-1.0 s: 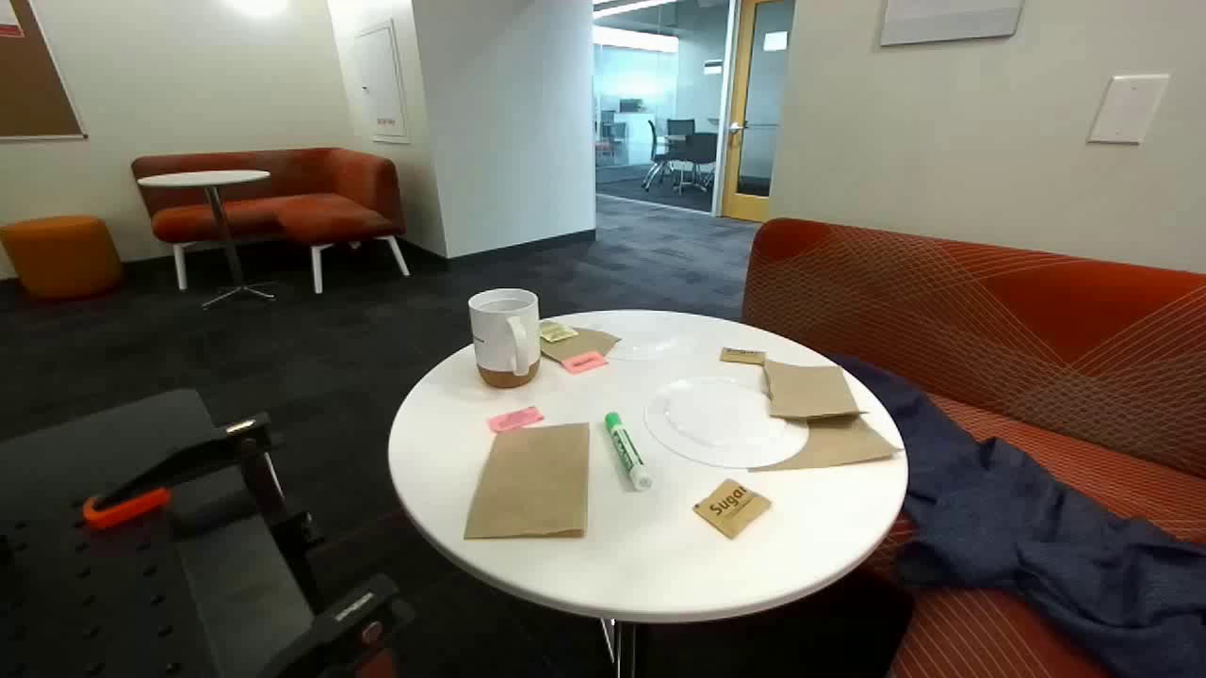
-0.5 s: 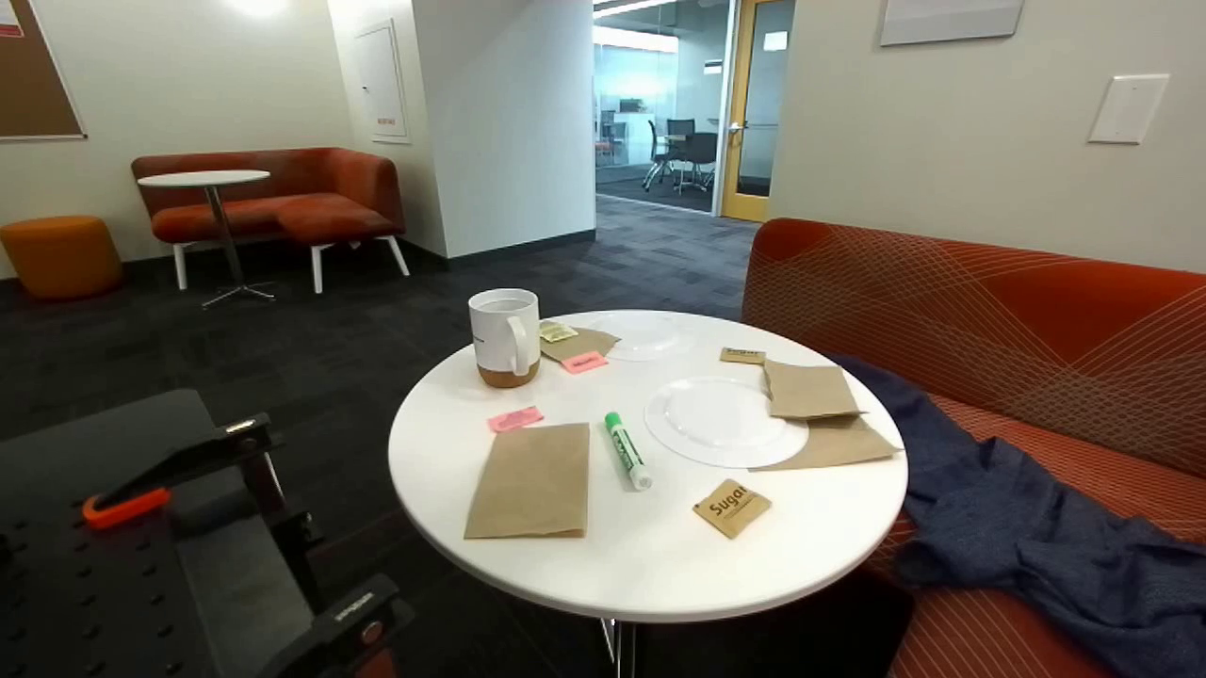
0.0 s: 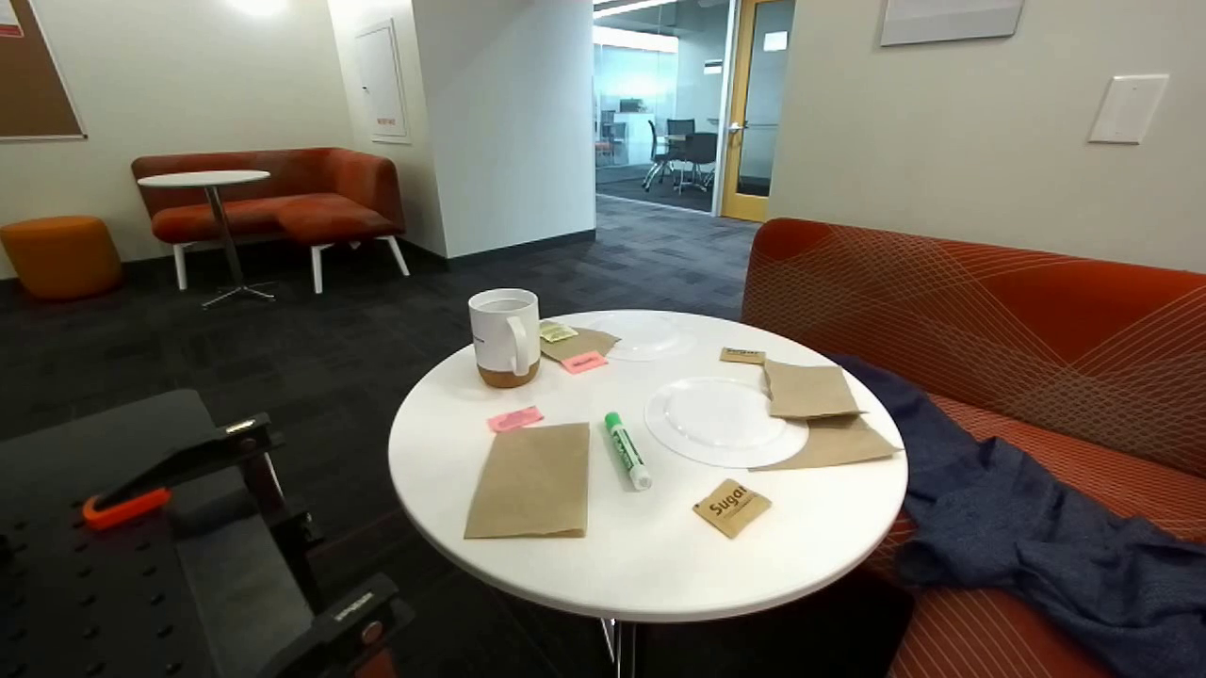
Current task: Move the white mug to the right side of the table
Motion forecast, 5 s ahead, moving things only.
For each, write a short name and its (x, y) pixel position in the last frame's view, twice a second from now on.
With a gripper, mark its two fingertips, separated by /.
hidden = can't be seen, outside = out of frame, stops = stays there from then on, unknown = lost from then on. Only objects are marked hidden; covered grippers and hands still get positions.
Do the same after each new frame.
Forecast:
gripper: outside (611, 15)/(518, 22) (596, 104)/(514, 94) (560, 150)/(483, 138) (542, 174)/(465, 167) (548, 223)/(476, 219) (550, 257)/(478, 256) (563, 270)/(495, 271) (567, 291)/(501, 290) (568, 313)/(504, 311) (559, 329)/(513, 327)

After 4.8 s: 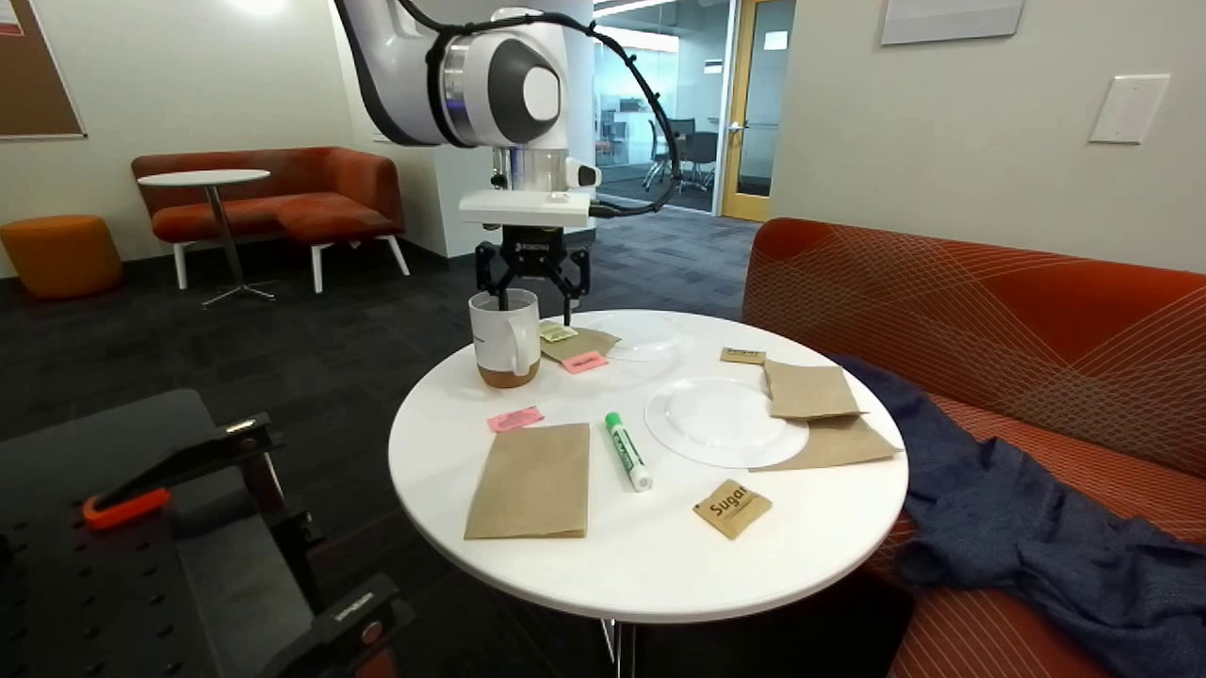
white mug with cork base: (505, 339) (505, 339) (515, 335) (529, 331) (573, 319) (615, 310) (624, 325) (628, 337) stops
gripper: (565, 323)/(506, 321) (549, 332)/(526, 331) (541, 332)/(534, 332) (565, 322)/(559, 322) (621, 303)/(614, 303) (649, 304)/(642, 304) (658, 322)/(651, 322) (658, 332)/(652, 331) (677, 322)/(642, 320) (695, 278)/(629, 276) (701, 179)/(627, 185)

